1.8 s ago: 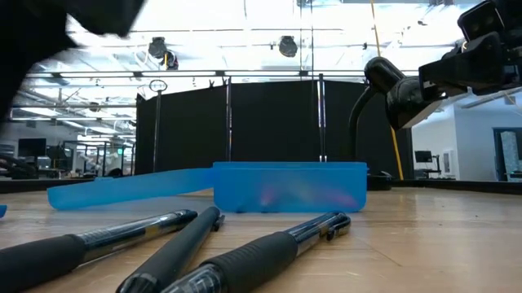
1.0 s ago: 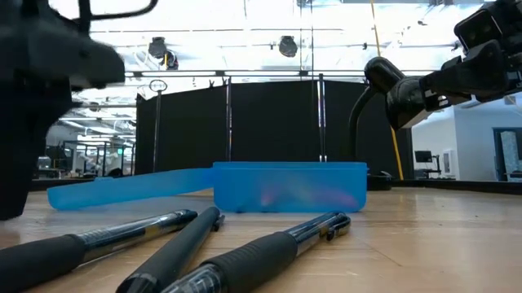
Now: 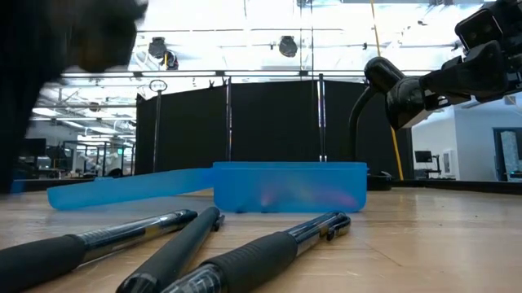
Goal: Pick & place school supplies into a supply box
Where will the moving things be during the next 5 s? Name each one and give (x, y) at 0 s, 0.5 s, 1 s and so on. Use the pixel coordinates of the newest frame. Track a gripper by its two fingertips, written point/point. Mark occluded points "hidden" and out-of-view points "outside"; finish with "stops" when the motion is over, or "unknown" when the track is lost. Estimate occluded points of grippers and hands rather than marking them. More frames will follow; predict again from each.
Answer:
blue pencil with pink eraser: (14, 187) hidden (259, 138) (254, 149) (248, 163) (258, 190) (260, 196) stops
robot's left gripper: outside (219, 39)/(220, 38) (267, 119)/(268, 119) (258, 160)/(259, 160) (261, 172)/(263, 172) (261, 183)/(262, 183) (254, 184)/(261, 184) (246, 182)/(256, 181) (252, 94)/(260, 91) (193, 24)/(193, 24) (149, 64)/(148, 64)
robot's right gripper: (429, 87)/(429, 87) (429, 86)/(429, 86) (431, 92)/(431, 92) (431, 92)/(431, 92) (430, 90)/(430, 90) (431, 90)/(431, 90) (431, 91)/(431, 91) (431, 91)/(431, 91) (431, 92)/(431, 92) (426, 68)/(426, 68) (423, 55)/(423, 55)

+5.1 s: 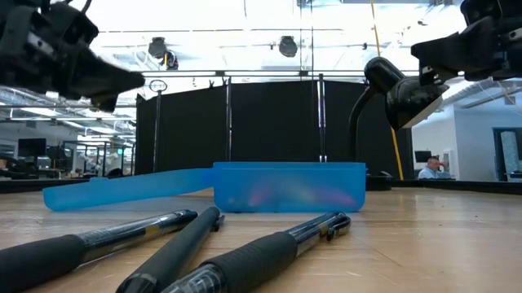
clear pen with black grip: (264, 254) (264, 254) (264, 254) (264, 254) (264, 254) (268, 255) (307, 261) (369, 268) (383, 266) stops
matte black pen: (174, 254) (174, 254) (174, 254) (174, 254) (174, 254) (168, 254) (152, 254) (142, 254) stops
robot's left gripper: (142, 75)/(142, 75) (146, 75)/(145, 74) (158, 81)/(158, 80) (162, 98)/(162, 98) (162, 104)/(162, 103) (161, 109)/(161, 108) (160, 111)/(160, 110) (159, 115)/(159, 113) (159, 117)/(159, 115) stops
robot's right gripper: (419, 53)/(419, 53) (410, 46)/(410, 46) (315, 11)/(315, 11) (210, 59)/(210, 59) (166, 176)/(166, 176) (196, 206)/(196, 206) outside (282, 204)/(282, 204) (308, 104)/(308, 106) (341, 3)/(344, 69) (314, 211)/(334, 238)

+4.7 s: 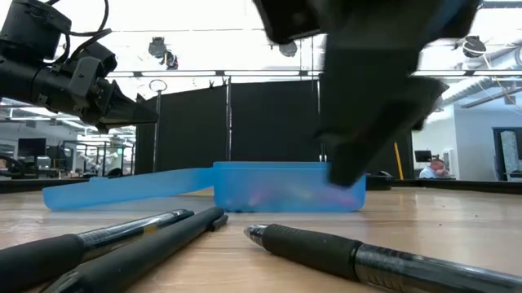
clear pen with black grip: (383, 266) (383, 262) (383, 257) (383, 256) (383, 253) (378, 242) (401, 233) (451, 176) (397, 101) (296, 87) (306, 155)
robot's left gripper: (158, 117)/(158, 116) (157, 121)/(157, 120) (157, 123)/(157, 122) (155, 129)/(155, 128) (154, 132)/(154, 131) (154, 131)/(154, 131) (154, 131)/(154, 131) (154, 133)/(153, 132) (153, 133)/(153, 132) (148, 145)/(148, 145) (147, 147)/(147, 147)
robot's right gripper: (313, 119)/(331, 166) (306, 214)/(329, 239) (239, 243)/(273, 260) outside outside outside outside (465, 187)/(458, 186) (420, 94)/(414, 94) (299, 81)/(296, 80) (305, 151)/(302, 150)

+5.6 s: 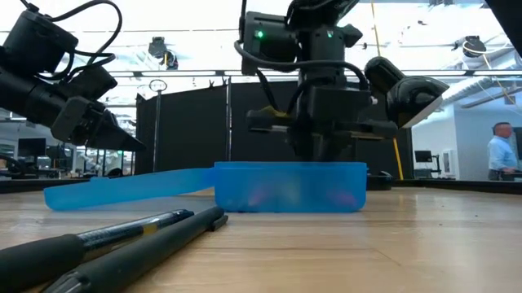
robot's left gripper: (147, 148)/(146, 148) (146, 149)/(146, 149) (147, 147)/(147, 147) (151, 139)/(151, 138) (157, 124)/(157, 121) (148, 22)/(149, 17) (135, 80)/(138, 73) (33, 197)/(65, 173) (72, 207)/(123, 184) (37, 279)/(89, 278) (44, 282)/(105, 278)
robot's right gripper: (315, 197)/(312, 197) (310, 175)/(293, 171) outside (375, 4)/(375, 5) (403, 69)/(402, 69) (422, 95)/(422, 95) (427, 91)/(426, 91) (424, 73)/(424, 74) stops

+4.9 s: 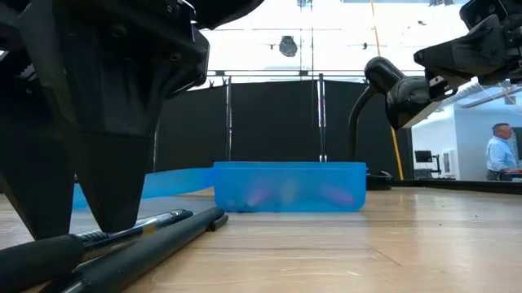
clear pen with black grip: (91, 245) (91, 245) (91, 245) (59, 247) (16, 241) (37, 237) (57, 233) (46, 229) (21, 226) (25, 226) (65, 199)
robot's left gripper: (34, 284)/(93, 284) (66, 251)/(126, 241) outside outside outside (42, 268)/outside (79, 236)/(80, 257) outside/(39, 206) outside outside outside
robot's right gripper: (424, 72)/(424, 73) (424, 72)/(423, 72) (424, 72)/(424, 73) (424, 76)/(424, 76) (424, 76)/(424, 77) (425, 77)/(424, 78) (425, 82)/(424, 82) stops

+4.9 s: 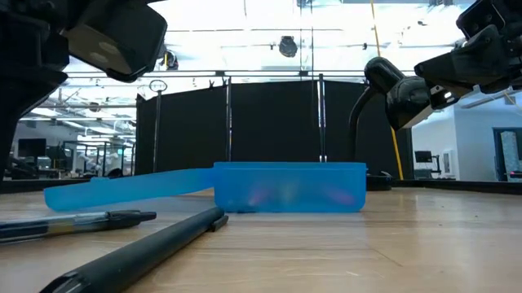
clear pen with black grip: (54, 226) (108, 92) (283, 92) (290, 154) (276, 190) (272, 203) stops
robot's left gripper: outside (79, 120)/(81, 118) (303, 90)/(308, 88) (299, 148)/(303, 147) (272, 201)/(276, 200) (273, 187)/(306, 181) (233, 13)/outside outside (78, 46)/(77, 46) (92, 31)/(91, 31) outside
robot's right gripper: (425, 85)/(425, 86) (426, 89)/(425, 89) (426, 89)/(425, 89) (428, 97)/(427, 98) (428, 101)/(428, 102) (428, 102)/(428, 102) (428, 96)/(427, 97) (423, 73)/(423, 73) (425, 94)/(425, 94) (407, 86)/(407, 87) (402, 78)/(402, 79)

